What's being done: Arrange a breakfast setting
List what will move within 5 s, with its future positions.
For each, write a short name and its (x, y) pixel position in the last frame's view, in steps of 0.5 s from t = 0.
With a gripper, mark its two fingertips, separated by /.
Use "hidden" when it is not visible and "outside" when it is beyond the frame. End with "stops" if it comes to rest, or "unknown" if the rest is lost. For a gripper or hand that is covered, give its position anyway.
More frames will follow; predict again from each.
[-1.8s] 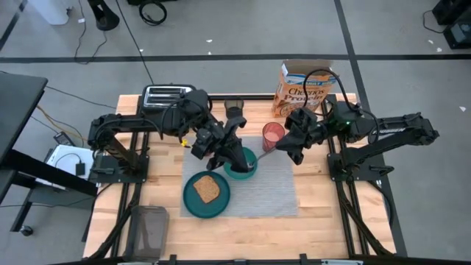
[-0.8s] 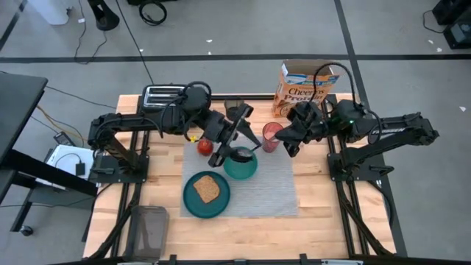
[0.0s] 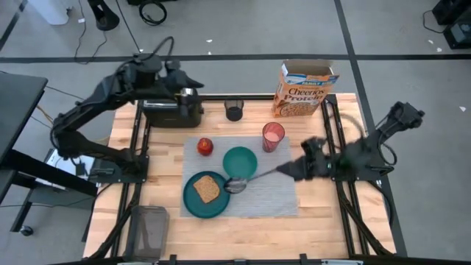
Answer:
metal spoon: (253, 179) (258, 200) (268, 180) (298, 161) (301, 158) (290, 164) (282, 170) (282, 174) (277, 183) (275, 171) (274, 172)
robot's left gripper: (206, 88)/(207, 98) (189, 96)/(189, 105) (193, 93)/(194, 101) (206, 92)/(208, 99) (230, 113)/(234, 119) (230, 110)/(234, 117) (231, 111)/(234, 117) (231, 111)/(234, 117) (232, 115)/(235, 122) (233, 130)/(235, 139) (233, 136)/(235, 146)
robot's right gripper: (276, 167)/(276, 167) (278, 197)/(278, 197) (287, 180)/(287, 180) (313, 157)/(313, 157) (313, 153)/(313, 153) (298, 172)/(298, 171) (291, 172)/(292, 171) (293, 183)/(294, 183) (289, 197)/(289, 197) (281, 186)/(281, 186) (275, 192)/(276, 192)

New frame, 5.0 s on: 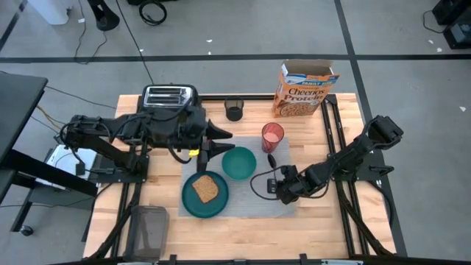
metal spoon: (274, 172) (277, 180) stops
robot's left gripper: (233, 136)/(235, 146) (227, 123)/(229, 132) (219, 120)/(220, 130) (218, 121)/(220, 131) (218, 123)/(219, 133) (218, 123)/(219, 133) (215, 123)/(216, 133) (216, 115)/(217, 126) (227, 124)/(228, 135) (237, 117)/(240, 127) (241, 105)/(247, 118)
robot's right gripper: (275, 192)/(276, 192) (275, 198)/(278, 198) (286, 177)/(291, 177) (287, 165)/(291, 164) (282, 162)/(287, 161) (282, 162)/(286, 160) (286, 153)/(289, 150) (297, 79)/(303, 73) (296, 77)/(301, 67) (296, 95)/(297, 89) (298, 88)/(298, 88)

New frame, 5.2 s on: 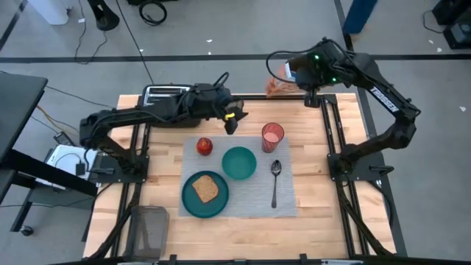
orange Cheerios cereal box: (296, 76) (273, 84) (271, 90) (272, 90) (271, 86) (268, 85) (263, 76) (228, 44) (206, 36) (188, 34) (196, 30)
robot's left gripper: (241, 100)/(248, 114) (243, 86)/(251, 102) (246, 89)/(252, 106) (248, 94)/(252, 112) (247, 93)/(251, 111) (247, 94)/(250, 105) (240, 86)/(244, 97) (218, 64)/(225, 77) (192, 53)/(198, 70) (205, 56)/(210, 72) (204, 54)/(210, 70)
robot's right gripper: (297, 86)/(297, 86) (287, 90)/(287, 90) (285, 98)/(285, 98) (284, 94)/(284, 94) (282, 93)/(282, 93) (279, 90)/(279, 89) (283, 75)/(286, 57) (320, 56)/(329, 33) (280, 72)/(273, 52) (268, 74)/(255, 49) (263, 64)/(254, 41)

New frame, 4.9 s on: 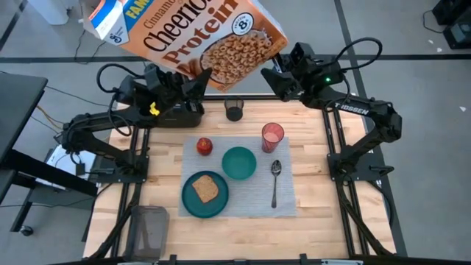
orange Cheerios cereal box: (191, 28) (213, 37) (218, 39) (219, 39) (221, 40) (219, 38) (217, 36) (225, 30) (242, 37) (266, 73) (282, 116)
robot's left gripper: (204, 53)/(209, 69) (215, 58)/(220, 74) (228, 61)/(233, 76) (230, 60)/(236, 75) (230, 58)/(238, 77) (231, 61)/(237, 75) (227, 57)/(233, 71) (219, 55)/(226, 72) (203, 86)/(206, 105) (193, 95)/(193, 111) (191, 107)/(193, 122)
robot's right gripper: (263, 67)/(253, 44) (276, 57)/(265, 33) (273, 60)/(262, 37) (272, 56)/(263, 37) (273, 53)/(266, 37) (268, 63)/(258, 43) (258, 66)/(250, 48) (262, 59)/(255, 42) (278, 59)/(269, 42) (302, 92)/(293, 78) (314, 127)/(303, 115)

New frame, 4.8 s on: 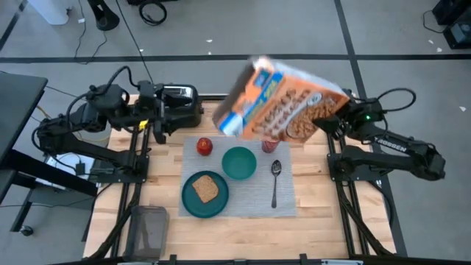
orange Cheerios cereal box: (281, 102) (283, 139) (302, 170) (322, 179) (312, 170) (301, 160) (287, 158) (278, 156) (277, 154) (277, 152) (275, 150)
robot's left gripper: (194, 100)/(195, 116) (188, 110)/(189, 124) (187, 114)/(188, 127) (188, 116)/(188, 130) (188, 116)/(188, 129) (190, 118)/(191, 132) (190, 119)/(191, 134) stops
robot's right gripper: (312, 116)/(301, 103) (313, 140)/(301, 128) (319, 165)/(303, 155) (366, 157)/(343, 147) (379, 163)/(355, 154) (329, 163)/(318, 150) (310, 157)/(306, 143) (304, 159)/(302, 146) (304, 157)/(302, 144) stops

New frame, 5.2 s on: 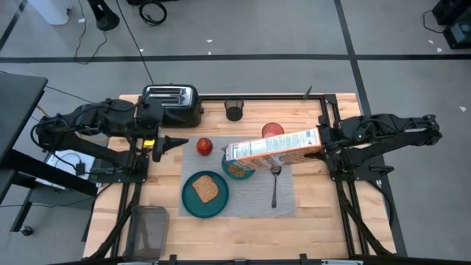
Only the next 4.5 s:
orange Cheerios cereal box: (274, 149) (274, 149) (278, 146) (280, 145) (282, 144) (287, 143) (294, 145) (306, 135) (333, 101) (360, 67)
robot's left gripper: (188, 124)/(189, 140) (185, 126)/(187, 143) (185, 127)/(187, 143) (186, 126)/(187, 142) (186, 127)/(188, 142) (186, 126)/(188, 142) (189, 122)/(190, 137) (187, 101)/(185, 119) (186, 90)/(182, 109) (195, 82)/(194, 105)
robot's right gripper: (303, 155)/(301, 141) (302, 154)/(300, 140) (308, 153)/(305, 138) (308, 154)/(305, 139) (307, 150)/(306, 139) (314, 147)/(312, 136) (321, 150)/(318, 139) (326, 145)/(324, 135) (334, 140)/(331, 129) (366, 108)/(361, 97)

